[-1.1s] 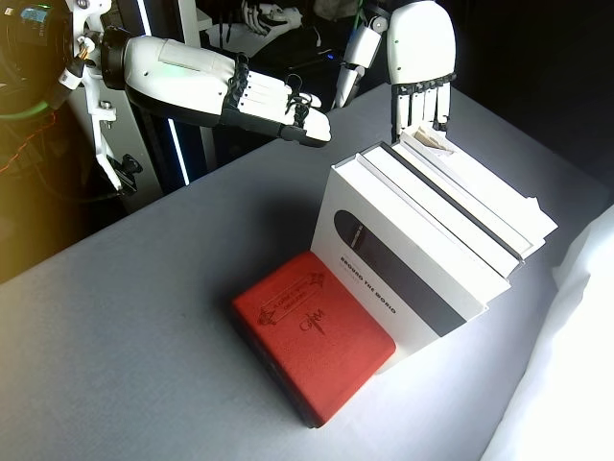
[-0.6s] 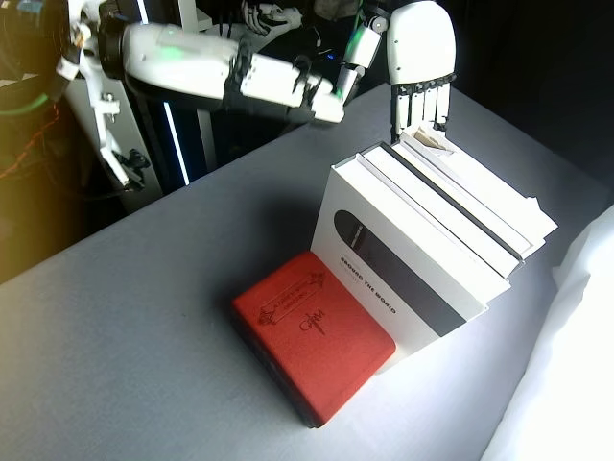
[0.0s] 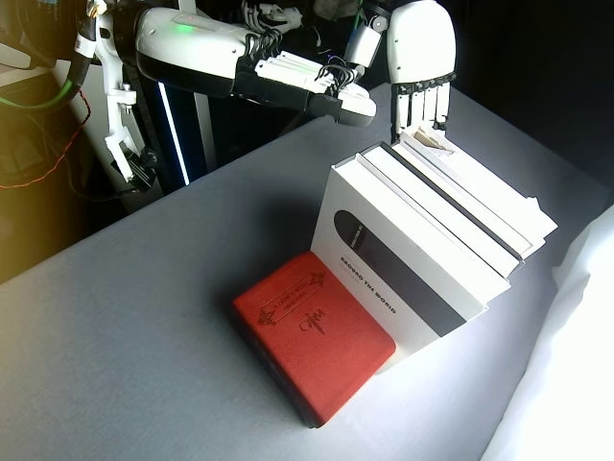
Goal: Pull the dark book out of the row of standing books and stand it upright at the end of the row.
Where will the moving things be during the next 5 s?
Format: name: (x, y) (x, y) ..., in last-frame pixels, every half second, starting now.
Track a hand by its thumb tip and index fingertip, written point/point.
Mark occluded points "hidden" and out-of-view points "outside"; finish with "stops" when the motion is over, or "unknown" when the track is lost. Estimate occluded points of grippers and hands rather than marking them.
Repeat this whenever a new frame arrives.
dark hardcover book: (404, 248) (404, 248) (404, 248) (404, 248) (403, 246) (401, 242) (399, 238) (388, 216) (376, 196) (346, 191) (328, 202)
left robot hand: (269, 75)/(366, 94) (287, 81)/(385, 99) (299, 94)/(403, 113) (297, 106)/(403, 129) (296, 110)/(400, 133) (292, 106)/(393, 130) (288, 102)/(386, 127) (272, 88)/(364, 111) (256, 76)/(343, 99) (232, 93)/(306, 128) (216, 105)/(278, 143)

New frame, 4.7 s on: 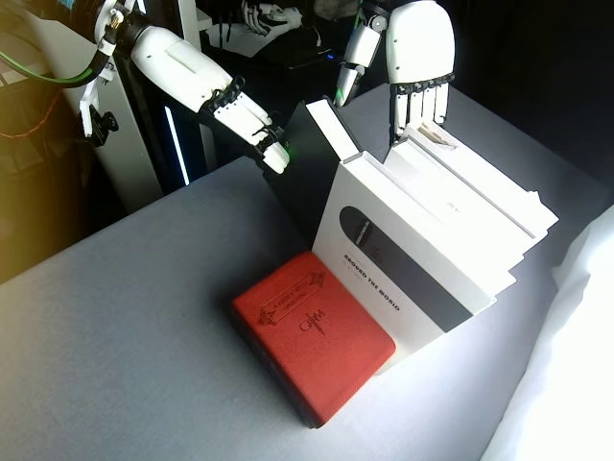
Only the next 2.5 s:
dark hardcover book: (331, 192) (326, 209) (327, 211) (326, 212) stops
left robot hand: (221, 106)/(285, 149) (212, 104)/(273, 139) (215, 89)/(280, 119) (213, 76)/(279, 108) (219, 52)/(285, 83) (240, 46)/(313, 75)

